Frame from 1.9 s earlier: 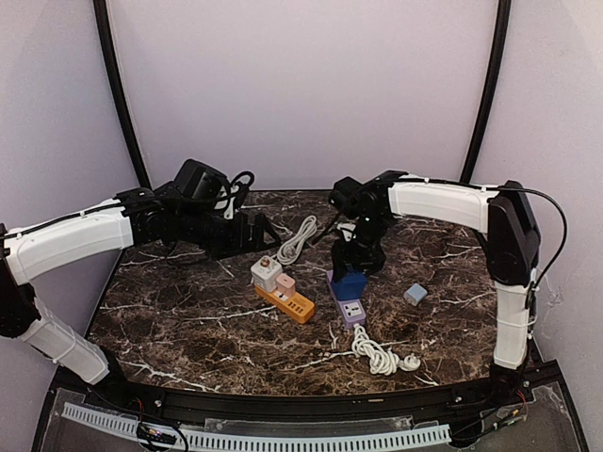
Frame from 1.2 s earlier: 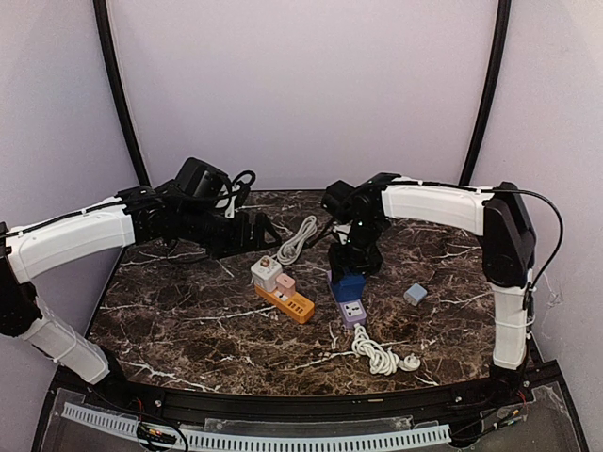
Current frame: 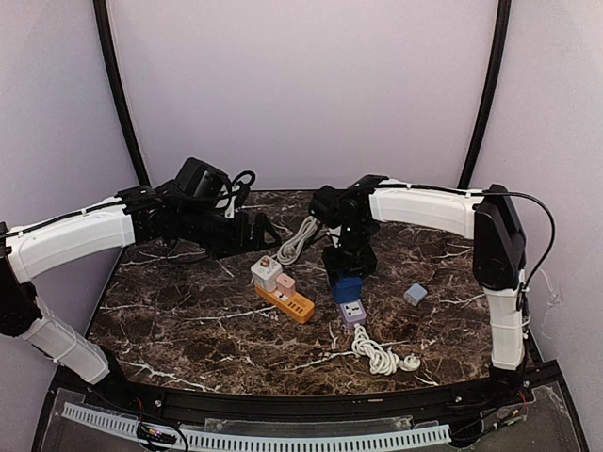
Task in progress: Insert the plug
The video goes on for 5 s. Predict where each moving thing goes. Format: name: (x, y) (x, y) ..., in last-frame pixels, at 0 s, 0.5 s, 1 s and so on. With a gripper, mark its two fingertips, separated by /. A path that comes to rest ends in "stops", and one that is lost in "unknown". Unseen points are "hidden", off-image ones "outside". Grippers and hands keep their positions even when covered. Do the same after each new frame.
robot's left gripper: (246, 249)/(280, 242) (246, 250)/(280, 242) (244, 252)/(278, 245) (243, 252)/(278, 244) (242, 251)/(277, 242) (241, 249)/(275, 239) (234, 245)/(269, 236) (213, 223)/(249, 214) (211, 228)/(247, 221) (214, 230)/(250, 224) (217, 234)/(253, 229)
robot's right gripper: (334, 285)/(357, 281) (335, 289)/(357, 283) (336, 290)/(358, 284) (336, 290)/(358, 284) (335, 302)/(371, 290) (330, 286)/(367, 276) (339, 257)/(378, 251) (394, 258)/(427, 263) (411, 278)/(440, 289) (402, 290)/(426, 301) (404, 292)/(426, 302)

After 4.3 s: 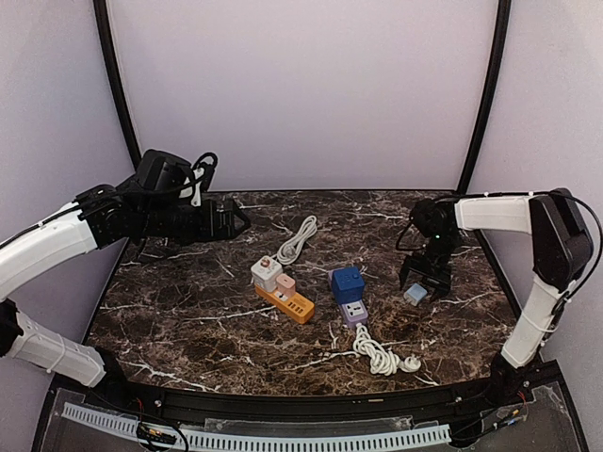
light blue plug: (416, 294) (416, 294) (416, 294) (415, 294) (413, 291) (411, 269) (409, 242) (393, 219) (389, 202) (387, 201) (384, 201)
robot's left gripper: (213, 230)/(249, 223) (216, 232)/(252, 227) (218, 233)/(254, 229) (218, 231)/(254, 226) (220, 231)/(256, 227) (223, 230)/(258, 226) (249, 229)/(281, 223) (286, 219)/(313, 217) (319, 212)/(345, 211) (345, 207)/(368, 206) (359, 207)/(379, 205)
robot's right gripper: (403, 288)/(430, 300) (402, 293)/(424, 303) (408, 290)/(430, 300) (408, 288)/(426, 297) (409, 289)/(423, 296) (406, 266)/(419, 274) (403, 232)/(416, 244) (387, 207)/(399, 222) (386, 189)/(395, 207) (380, 187)/(389, 205) (379, 187)/(388, 205)

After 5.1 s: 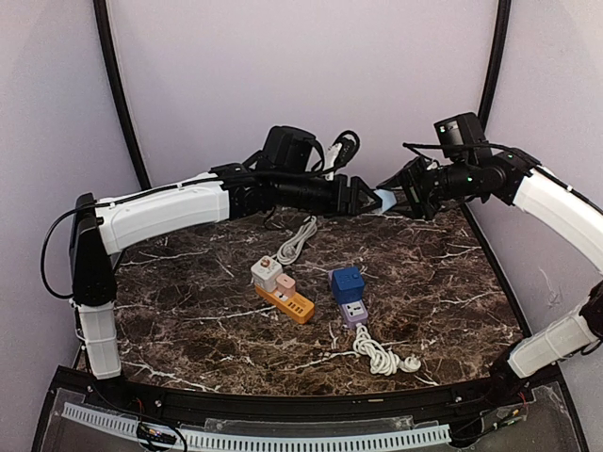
light blue plug: (383, 201) (383, 201) (385, 201) (379, 203) (362, 198) (356, 192) (362, 194) (373, 200) (375, 203) stops
robot's left gripper: (362, 207)/(381, 205) (370, 205)/(382, 203) (375, 205)/(382, 204) (373, 210)/(379, 209) (341, 196)/(345, 194) (344, 202)/(346, 198) (352, 199)/(352, 195) (362, 207)/(364, 203) (364, 211)/(366, 207) stops
robot's right gripper: (379, 188)/(388, 206) (378, 188)/(387, 206) (381, 189)/(389, 207) (397, 155)/(415, 192) (405, 146)/(417, 162) (395, 167)/(387, 177) (395, 178)/(385, 189) (390, 187)/(383, 194) (382, 197)/(378, 204) (383, 200)/(380, 206) (381, 203)/(378, 208)

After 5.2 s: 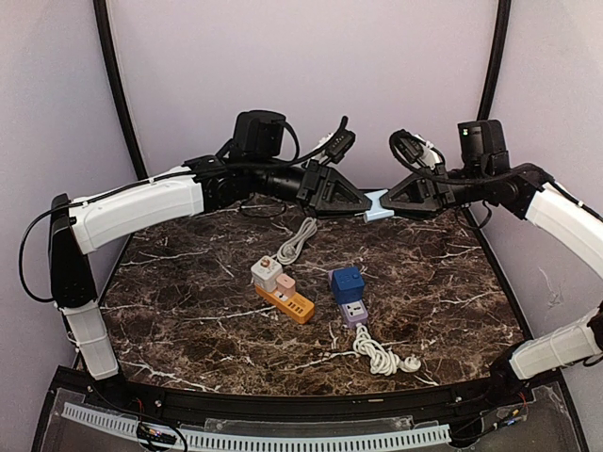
light blue plug: (378, 205) (379, 205) (377, 204) (381, 210) (380, 239) (378, 267) (370, 289) (364, 299) (358, 300) stops
robot's left gripper: (368, 212)/(369, 208) (368, 210)/(369, 207) (366, 210)/(371, 204) (336, 216)/(353, 207) (301, 216)/(324, 214) (258, 220)/(289, 223) (249, 222)/(281, 225) (246, 223)/(278, 226) (242, 222)/(274, 225) (237, 225)/(269, 229) (235, 225)/(268, 229)
robot's right gripper: (381, 203)/(378, 209) (381, 204)/(378, 208) (380, 203)/(378, 206) (383, 209)/(383, 212) (387, 237)/(390, 239) (379, 265)/(384, 265) (368, 291)/(375, 290) (360, 298)/(369, 297) (355, 298)/(363, 297) stops

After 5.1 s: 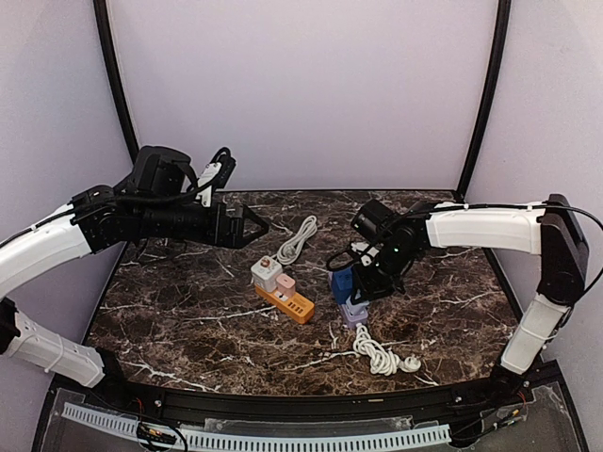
robot's left gripper: (235, 225)/(267, 229) (234, 224)/(266, 228) (229, 224)/(261, 229) (232, 225)/(265, 231) (235, 223)/(267, 230) (235, 223)/(267, 230) (239, 219)/(271, 226) (240, 218)/(272, 225) (242, 216)/(274, 222) stops
robot's right gripper: (354, 301)/(363, 300) (353, 301)/(362, 300) (352, 302)/(361, 300) (353, 302)/(362, 300) (353, 303)/(362, 300) (352, 303)/(362, 300) (352, 303)/(362, 300) (337, 294)/(377, 282) (342, 288)/(375, 280) (369, 294)/(382, 295) (363, 293)/(370, 294)

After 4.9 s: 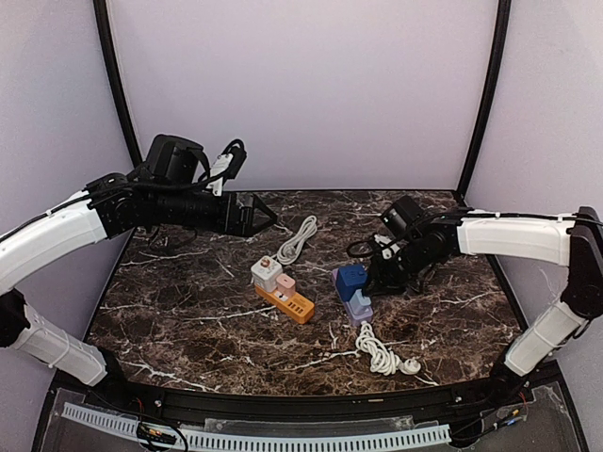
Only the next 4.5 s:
robot's left gripper: (244, 216)/(276, 219) (244, 217)/(276, 221) (244, 219)/(276, 223) (242, 221)/(274, 225) (242, 221)/(273, 225) (244, 223)/(276, 227) (245, 221)/(277, 225) (228, 203)/(262, 209) (188, 188)/(227, 195) (134, 178)/(176, 184)
robot's right gripper: (364, 292)/(371, 293) (362, 297)/(367, 297) (357, 298)/(363, 298) (360, 297)/(365, 297) (361, 296)/(366, 296) (366, 294)/(378, 294) (359, 256)/(372, 257) (351, 195)/(379, 199) (386, 169)/(422, 174) (425, 183)/(465, 189)

